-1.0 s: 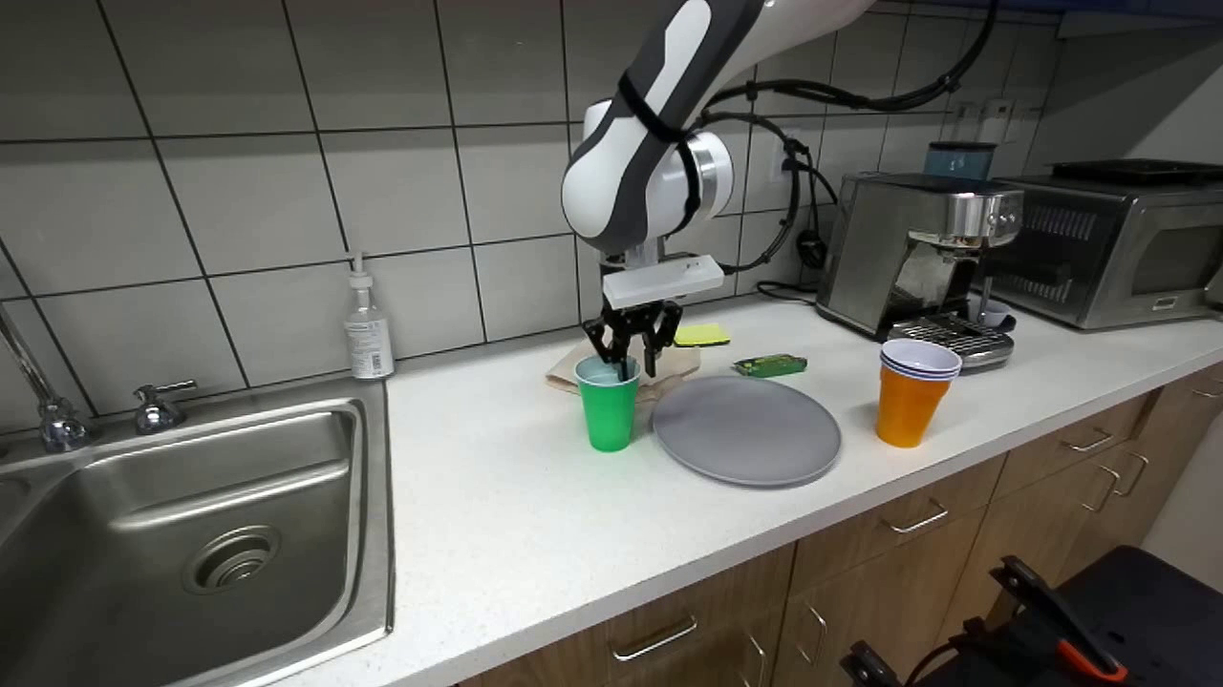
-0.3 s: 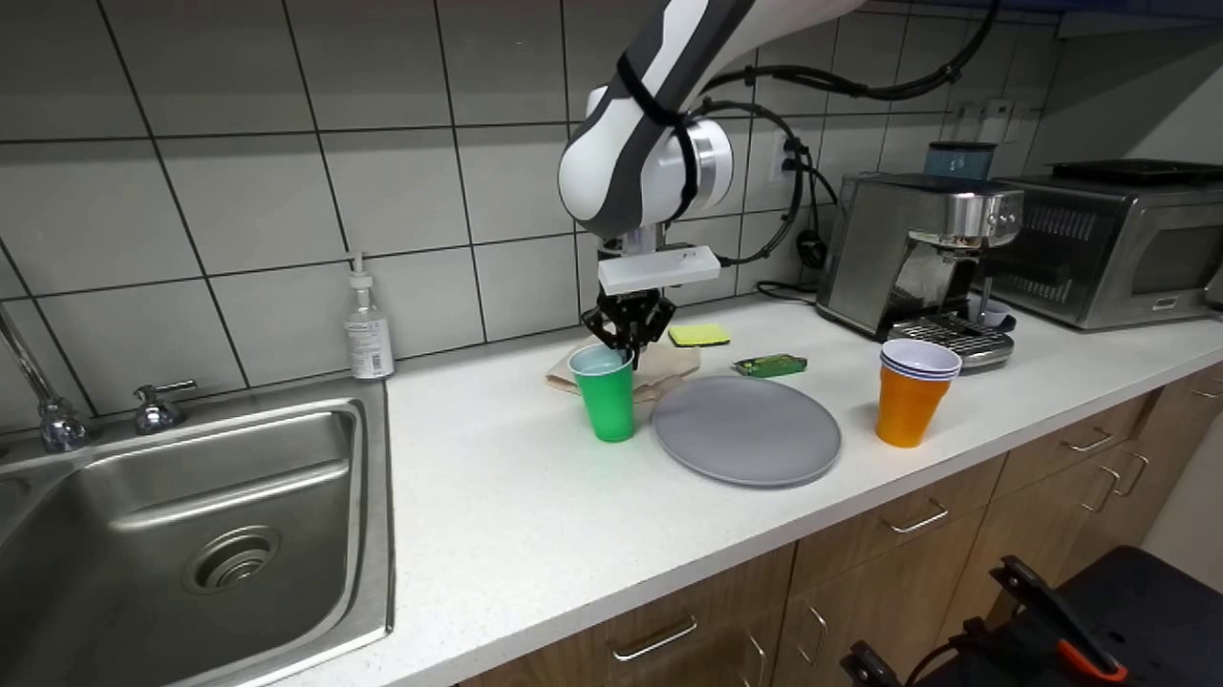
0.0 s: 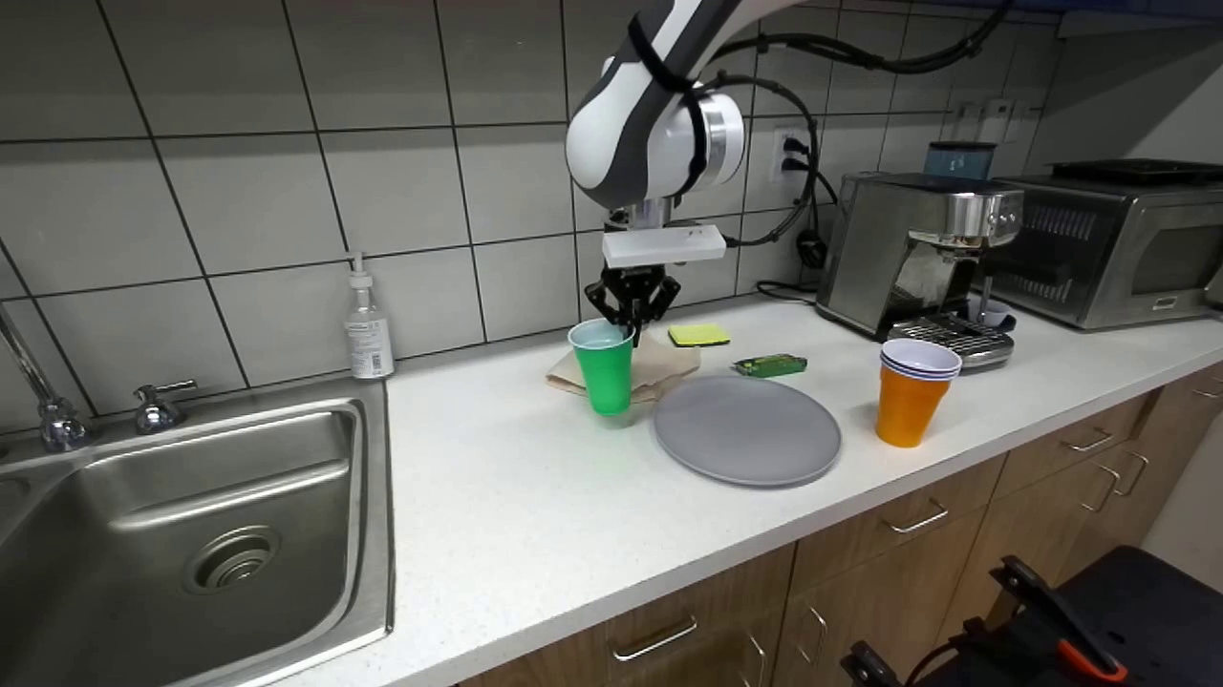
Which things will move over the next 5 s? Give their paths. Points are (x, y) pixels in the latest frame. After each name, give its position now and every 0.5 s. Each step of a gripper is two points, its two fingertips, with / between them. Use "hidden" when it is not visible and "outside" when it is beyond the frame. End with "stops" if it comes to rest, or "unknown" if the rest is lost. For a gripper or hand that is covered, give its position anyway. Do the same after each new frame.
green plastic cup: (604, 366) (638, 313) (690, 282) (746, 267) (796, 264) (844, 267) (884, 275) (916, 285) (930, 297) (936, 306) (937, 310)
gripper: (633, 346)/(630, 347) (667, 297)/(664, 297) (721, 265)/(719, 265) (781, 248)/(778, 248) (832, 241)/(829, 241) (880, 246)/(877, 246) (928, 255)/(924, 255) (958, 267)/(954, 267) (972, 279)/(968, 279) (980, 287)/(976, 287) (982, 293)/(978, 293)

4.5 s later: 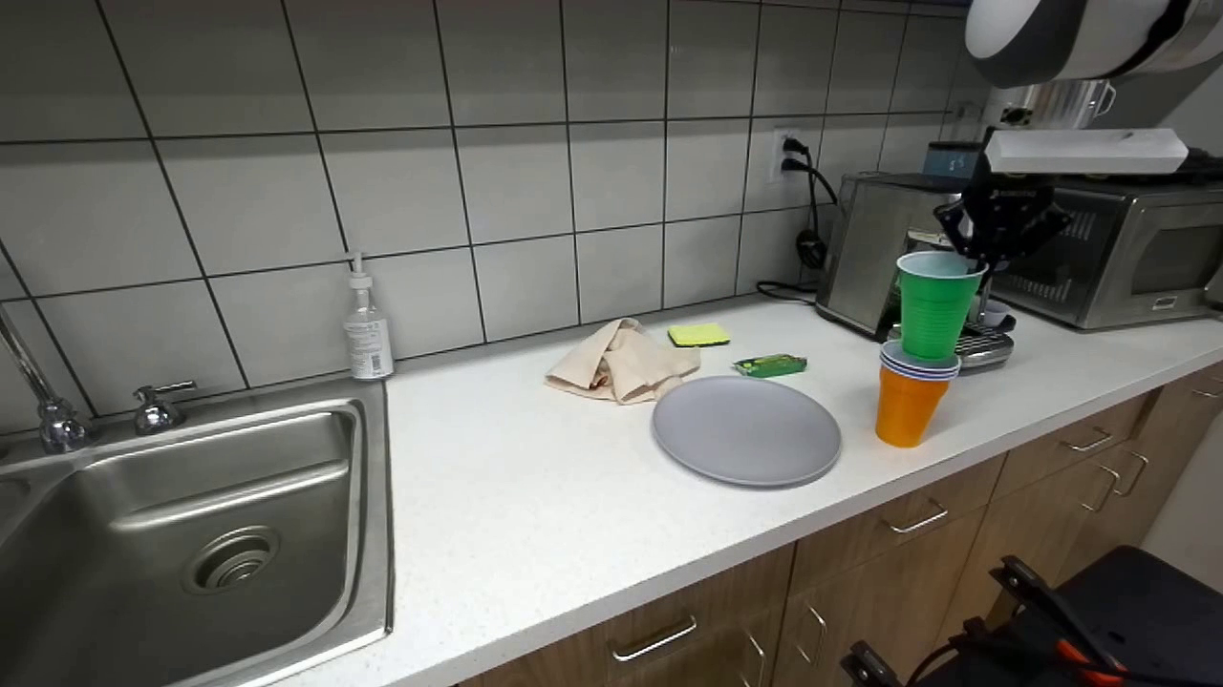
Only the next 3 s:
green plastic cup: (936, 305) (937, 309) (938, 313) (934, 328) (913, 385) stops
gripper: (979, 286)/(975, 286) (982, 292)/(978, 292) (982, 298)/(978, 298) (982, 301)/(975, 301) (1001, 301)/(949, 300) (1009, 293)/(931, 291) (994, 287)/(917, 285)

